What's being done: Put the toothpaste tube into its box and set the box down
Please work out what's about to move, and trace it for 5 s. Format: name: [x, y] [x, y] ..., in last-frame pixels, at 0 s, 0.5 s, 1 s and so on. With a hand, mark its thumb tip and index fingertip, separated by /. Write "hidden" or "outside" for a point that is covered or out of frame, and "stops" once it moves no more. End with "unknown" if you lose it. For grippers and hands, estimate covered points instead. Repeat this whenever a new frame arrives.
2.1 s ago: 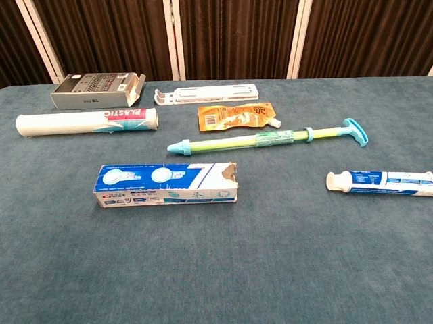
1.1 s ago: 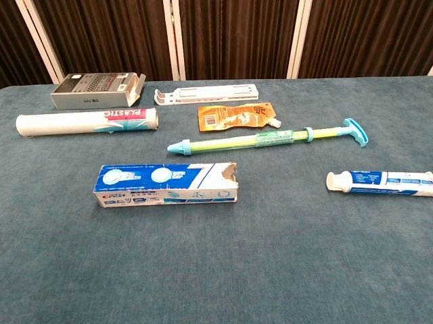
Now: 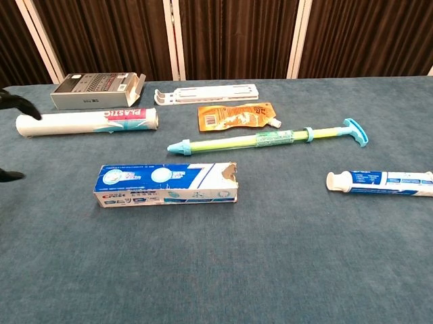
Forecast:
blue and white toothpaste box: [166, 184] [166, 184] [166, 184] [166, 184] [166, 185] [167, 186] [172, 179] [175, 164] [126, 83] [87, 37] [84, 34]
left robot hand: [23, 176]/[40, 118] [72, 194]/[85, 142] [100, 198]/[114, 145] [117, 202]/[128, 153] [145, 209]/[154, 165] [149, 205]/[155, 168] [154, 196]/[161, 161] [157, 180]/[163, 147] [106, 112]/[104, 75] [69, 70]/[61, 32] [68, 65]/[60, 26]
right robot hand: outside outside outside outside outside outside outside outside outside [432, 180]/[412, 143] [428, 185]/[406, 150]

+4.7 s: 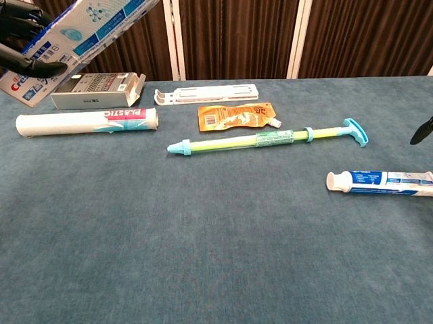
blue and white toothpaste box: [83, 35] [85, 34] [86, 33] [84, 34] [80, 30] [80, 36] [88, 44] [84, 60] [80, 72] [123, 74] [154, 65]
blue and white toothpaste tube: [383, 183] [383, 183] [383, 183] [383, 183] [383, 183] [385, 179] [398, 152] [415, 43] hidden hidden hidden
left robot hand: [66, 67]/[58, 28] [69, 64]/[62, 25] [71, 63]/[65, 22] [67, 63]/[60, 23] [63, 60]/[56, 21] [63, 66]/[57, 26] [71, 76]/[66, 34] [68, 99]/[57, 60] [63, 110]/[55, 73] [103, 111]/[97, 72] [132, 103]/[127, 62]
right robot hand: [432, 180]/[412, 143] [424, 189]/[402, 154] [416, 195]/[393, 161] [412, 195]/[392, 163] [414, 199]/[398, 172] [415, 193]/[407, 172] outside outside outside outside outside

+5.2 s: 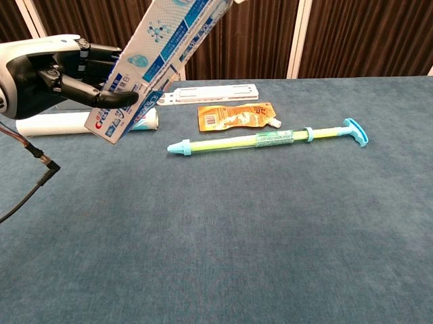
blue and white toothpaste box: [160, 59] [173, 62] [180, 54] [180, 56] [178, 63] [186, 61] [202, 50] [228, 57] [236, 49] [227, 41] [129, 14]
blue and white toothpaste tube: hidden hidden hidden hidden [271, 2] [301, 3] [295, 1] hidden hidden hidden hidden
left robot hand: [137, 97]/[132, 56] [150, 100]/[145, 59] [158, 93]/[152, 51] [163, 95]/[156, 50] [152, 96]/[149, 56] [157, 91]/[155, 51] [173, 82]/[168, 41] [204, 96]/[196, 55] [213, 89]/[200, 55] [209, 87]/[193, 54] [131, 11]/[140, 7]

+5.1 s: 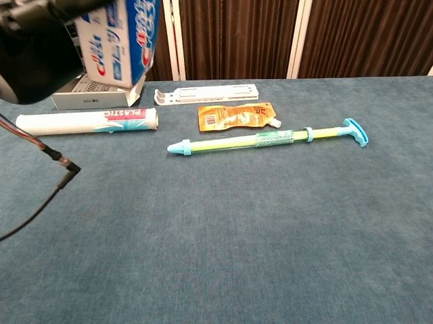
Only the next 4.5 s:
blue and white toothpaste box: [115, 10] [87, 11] [84, 14] [109, 31] [138, 126] [166, 157] [156, 178] [154, 185] stops
left robot hand: [120, 0]/[132, 0] [87, 0]/[142, 14] [84, 3]/[134, 20] [102, 36]/[107, 16] [124, 139]/[123, 106] [152, 168]/[153, 137] [139, 181]/[150, 152] [90, 157]/[107, 121] outside outside

